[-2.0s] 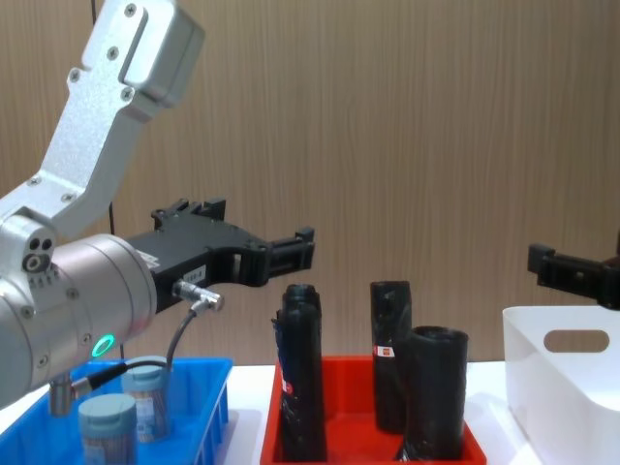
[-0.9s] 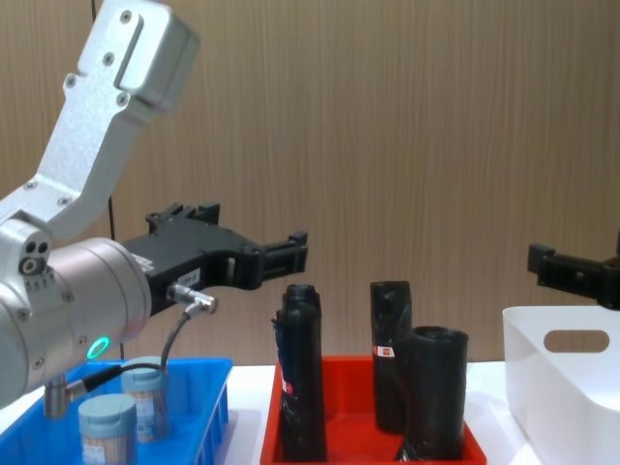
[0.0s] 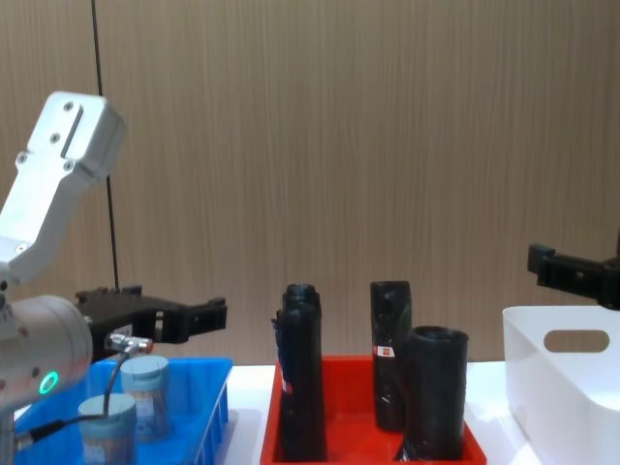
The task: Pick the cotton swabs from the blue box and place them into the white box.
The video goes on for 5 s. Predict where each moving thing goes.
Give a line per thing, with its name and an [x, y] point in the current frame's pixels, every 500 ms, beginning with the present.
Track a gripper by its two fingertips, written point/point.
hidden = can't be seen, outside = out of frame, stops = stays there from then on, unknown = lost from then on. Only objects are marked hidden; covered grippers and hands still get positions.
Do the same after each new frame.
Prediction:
cotton swab jar with light blue lid: [108, 441] [108, 441] [108, 441] [108, 441] [111, 440] [113, 439] [116, 436] [133, 405] [172, 351] [219, 313] [265, 275]
left gripper: [221, 308]/[134, 294] [188, 348]/[101, 341] [156, 375]/[70, 374] [146, 393]/[66, 390] [144, 403]/[75, 398] [145, 411]/[87, 405] [147, 416]/[97, 409] [163, 384]/[113, 377] [199, 332]/[150, 322] [242, 295]/[195, 281] [285, 257]/[239, 240]

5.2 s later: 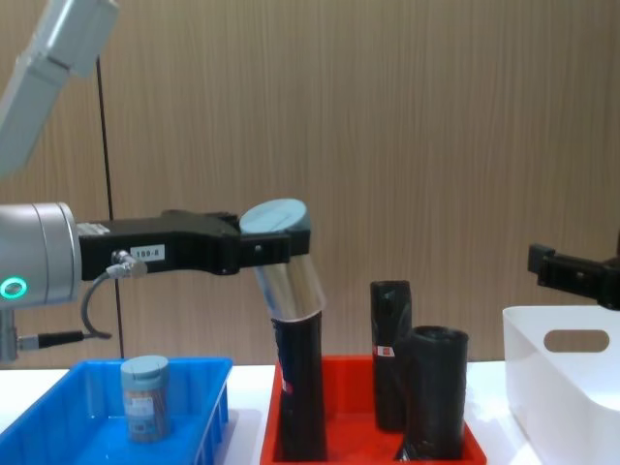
cotton swab jar with light blue lid: [284, 260] [291, 264] [294, 270] [290, 275] stops
left gripper: [302, 242]/[257, 224] [305, 245]/[259, 226] [304, 250]/[259, 231] [301, 256]/[257, 236] stops
right gripper: [538, 259]/[618, 243] [538, 259]/[618, 243] [538, 259]/[618, 243] [533, 256]/[616, 238] [516, 258]/[596, 235] [475, 281]/[546, 250] [422, 308]/[487, 268] [373, 320]/[436, 276] [326, 320]/[391, 272] [287, 319]/[355, 270] [268, 319]/[338, 268]

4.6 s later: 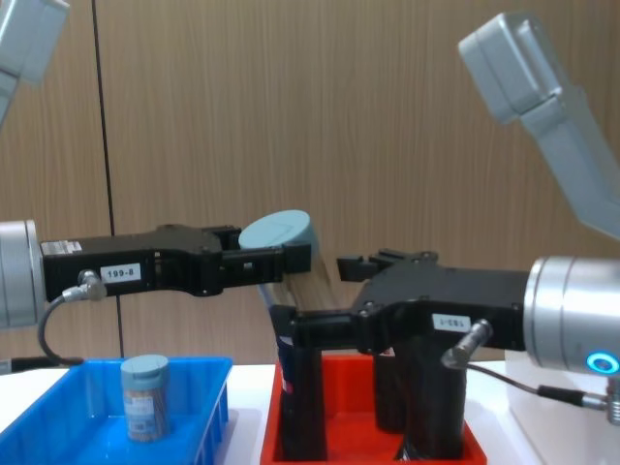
cotton swab jar with light blue lid: [290, 277] [289, 278] [289, 279] [289, 280] [285, 282] [287, 287] [293, 289] [365, 264] [473, 228] [555, 228] [603, 285]
right gripper: [280, 319]/[349, 269] [265, 319]/[336, 268] [250, 319]/[322, 267] [235, 320]/[309, 265] [245, 311]/[303, 266] [252, 301]/[304, 261] [262, 290]/[311, 253] [333, 261]/[382, 229] [442, 223]/[491, 196] [524, 220]/[575, 198] [573, 274]/[614, 257]

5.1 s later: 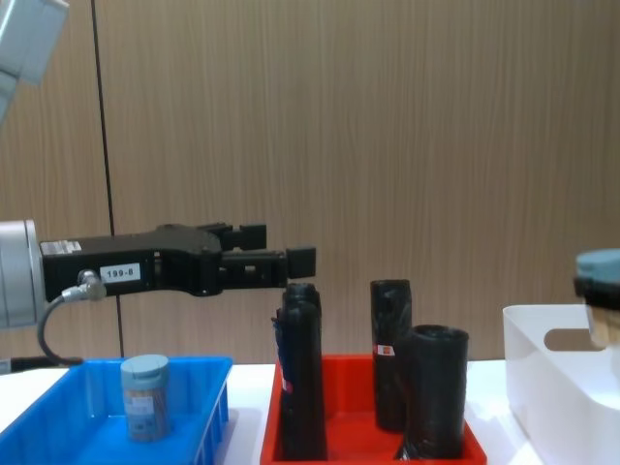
left gripper: [304, 262]/[256, 237] [304, 262]/[256, 237] [311, 267]/[256, 241] [317, 270]/[254, 242] [322, 269]/[249, 239] [318, 259]/[236, 229] [311, 244]/[223, 214] [308, 240]/[219, 209] stops
right gripper: [581, 287]/[618, 271] [592, 310]/[618, 300] [588, 316]/[618, 307] [572, 305]/[618, 294] [554, 291]/[618, 277] [541, 268]/[618, 252] [538, 259]/[618, 244] [537, 259]/[618, 244] [529, 268]/[610, 252] [489, 312]/[567, 291] [449, 357]/[523, 329]

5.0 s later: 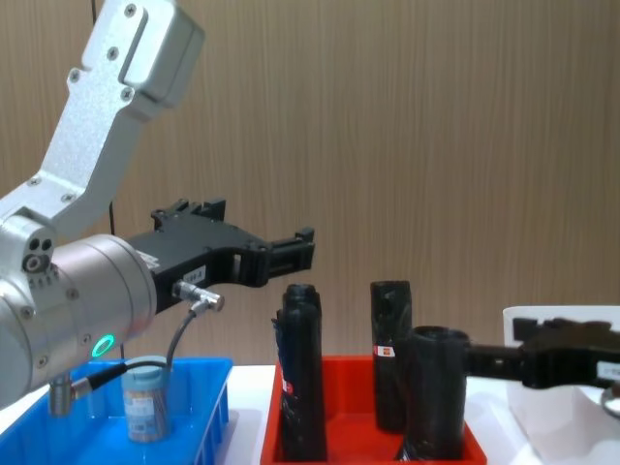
thick black garbage bag roll: [434, 399] [434, 399] [434, 399] [431, 389] [427, 372] [462, 297] [528, 242] [580, 257] [612, 305] [618, 340] [618, 358]
right gripper: [449, 357]/[523, 329] [432, 363]/[494, 337] [416, 370]/[464, 346] [410, 354]/[452, 332] [410, 322]/[452, 303] [441, 234]/[482, 224] [504, 174]/[547, 169] [557, 191]/[593, 186] [593, 240]/[615, 234] [601, 274]/[618, 267] [603, 292]/[618, 285]

